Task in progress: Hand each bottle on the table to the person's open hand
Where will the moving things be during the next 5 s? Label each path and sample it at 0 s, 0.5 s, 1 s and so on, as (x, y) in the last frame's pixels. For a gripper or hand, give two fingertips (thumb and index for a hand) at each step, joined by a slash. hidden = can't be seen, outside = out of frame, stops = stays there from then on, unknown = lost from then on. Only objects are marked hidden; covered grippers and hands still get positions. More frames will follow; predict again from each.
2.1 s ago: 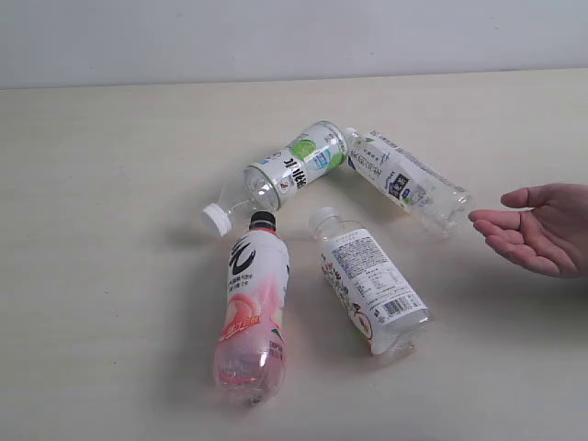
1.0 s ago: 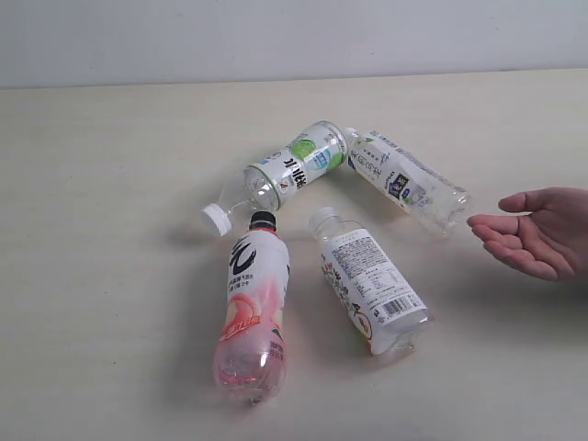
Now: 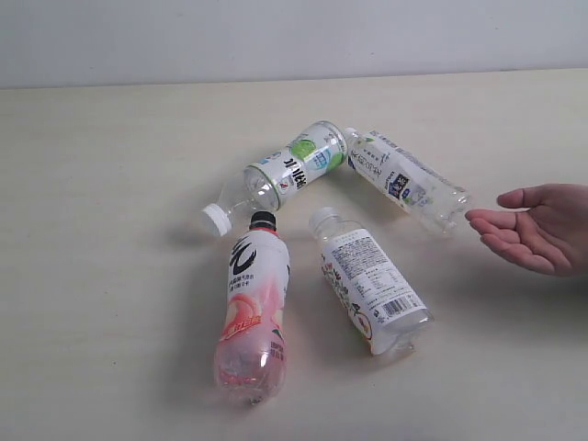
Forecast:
pink peach bottle with black cap: (254, 308) (254, 308) (254, 308) (254, 308) (252, 308) (248, 309) (239, 307) (235, 277) (322, 197) (438, 145) (522, 135)
robot's left gripper: outside (94, 209)/(95, 209) (245, 245)/(275, 255) (228, 252)/(310, 277) (210, 267)/(290, 290) (214, 284)/(291, 306) (222, 303)/(277, 323) (215, 300)/(262, 318) (342, 212)/(403, 202) (446, 110)/(524, 79) (523, 131)/outside

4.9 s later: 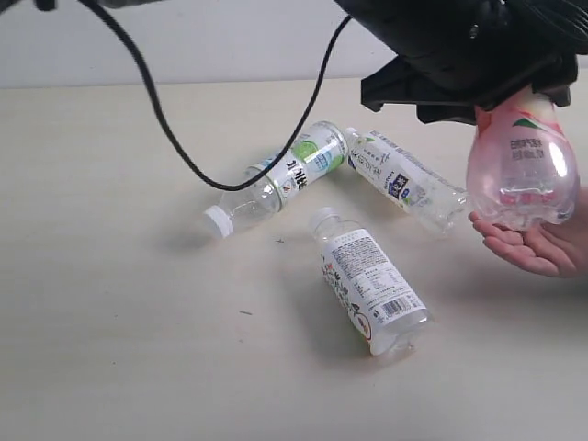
pink peach bottle with black cap: (518, 127) (538, 170) (545, 198) (544, 216) (542, 233) (547, 247) (551, 241) (556, 234) (565, 217) hidden hidden
person's hand: (498, 202)/(469, 216) (495, 205)/(464, 220) (497, 207)/(465, 224) (501, 209)/(469, 228) (505, 211)/(473, 233) (505, 219)/(472, 241) (505, 213)/(470, 239) (509, 199)/(474, 229) (554, 175)/(506, 200) outside outside
robot's left gripper: (508, 121)/outside (541, 186)/outside (538, 238)/outside (548, 242)/outside (548, 245)/outside (546, 275)/outside (546, 266)/outside (537, 230)/outside (460, 191)/(552, 180) (394, 110)/(395, 110) (250, 102)/(251, 102)

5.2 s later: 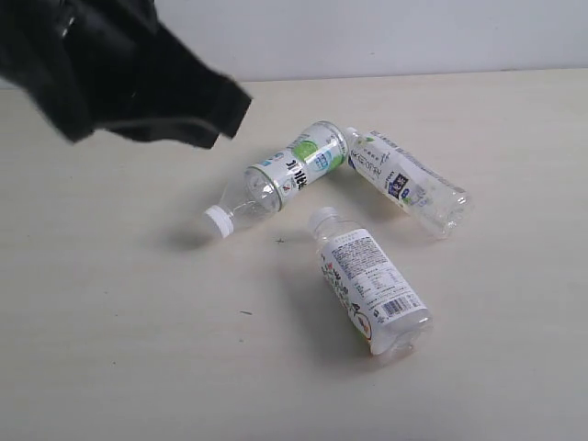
person's hand: outside outside outside (481, 156)/(443, 156) (466, 169)/(428, 174) (470, 165)/(433, 170) (472, 162)/(434, 169) (471, 164)/(433, 170) stops
robot's left gripper: (205, 130)/(206, 131) (165, 184)/(166, 184) (166, 178)/(167, 178) (164, 175)/(164, 175) (164, 175)/(164, 175) (197, 205)/(198, 205) (279, 158)/(280, 159) (272, 135)/(283, 144) (259, 126)/(300, 160) (274, 137)/(313, 170) (276, 159)/(314, 191)

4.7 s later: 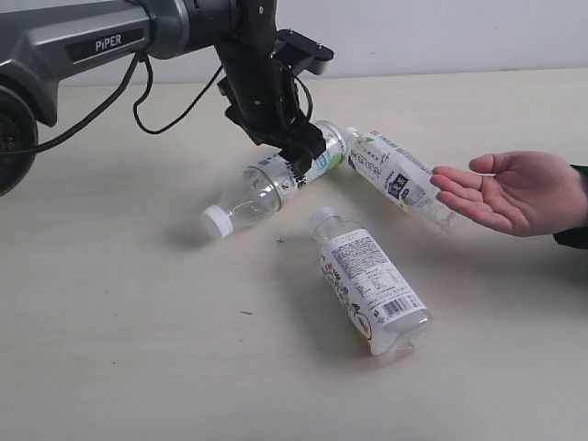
clear bottle with lime label: (280, 176) (278, 175) (284, 155) (296, 124) (325, 105) (421, 139) (516, 173) (519, 178) (522, 183) (527, 180) (533, 171)
person's hand: (469, 165)/(433, 170) (467, 166)/(432, 171) (466, 167)/(431, 172) (466, 167)/(430, 173) (467, 168)/(430, 175) (471, 170)/(434, 180) (476, 173)/(437, 185) (474, 174)/(434, 189) (471, 176)/(431, 194) (495, 167)/(449, 187) (536, 152)/(481, 172)
robot's left gripper: (276, 142)/(314, 175) (276, 168)/(312, 198) (273, 173)/(304, 197) (260, 126)/(300, 146) (340, 114)/(396, 117) (506, 123)/outside (506, 186)/(578, 159) (505, 197)/(576, 171) (495, 199)/outside (466, 193)/(561, 171) (459, 116)/(573, 109)

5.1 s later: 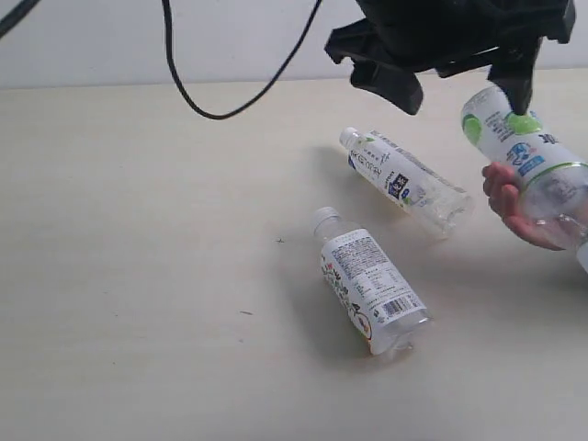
person's hand: (544, 149)/(488, 169) outside outside outside outside outside outside (479, 138)/(423, 168) stops
robot's left gripper: (430, 109)/(537, 113) (401, 138)/(402, 139) (339, 201)/(340, 202) (276, 232)/(277, 232) (141, 186)/(141, 186) (52, 189)/(53, 189) (56, 230)/(57, 231) stops
robot's right gripper: outside outside outside outside outside outside outside outside (502, 221)/(502, 221) (369, 279)/(417, 255) (350, 292)/(418, 258)

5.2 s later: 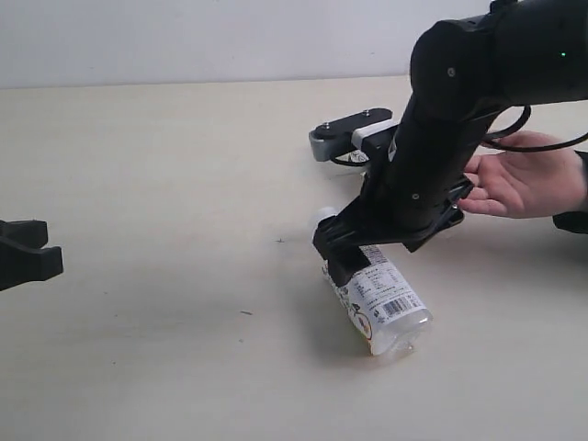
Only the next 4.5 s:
clear bottle with white barcode label: (372, 283) (373, 282) (374, 280) (373, 244) (469, 143) (551, 116) (551, 146) (541, 167) (532, 183) (533, 189)
person's hand: (481, 139)/(426, 166) (475, 139)/(424, 167) (477, 140)/(424, 166) (479, 144)/(425, 170) (480, 149)/(428, 176) (482, 151)/(435, 175) (483, 160)/(441, 182) (490, 158)/(446, 179) (496, 155)/(449, 175) (500, 159)/(453, 179)
robot's right gripper: (335, 282)/(402, 250) (330, 303)/(395, 271) (340, 299)/(385, 277) (327, 263)/(376, 243) (415, 145)/(472, 130) (525, 111)/outside (517, 149)/(581, 140) (499, 192)/(558, 183) (492, 188)/(551, 180) (478, 188)/(562, 175)

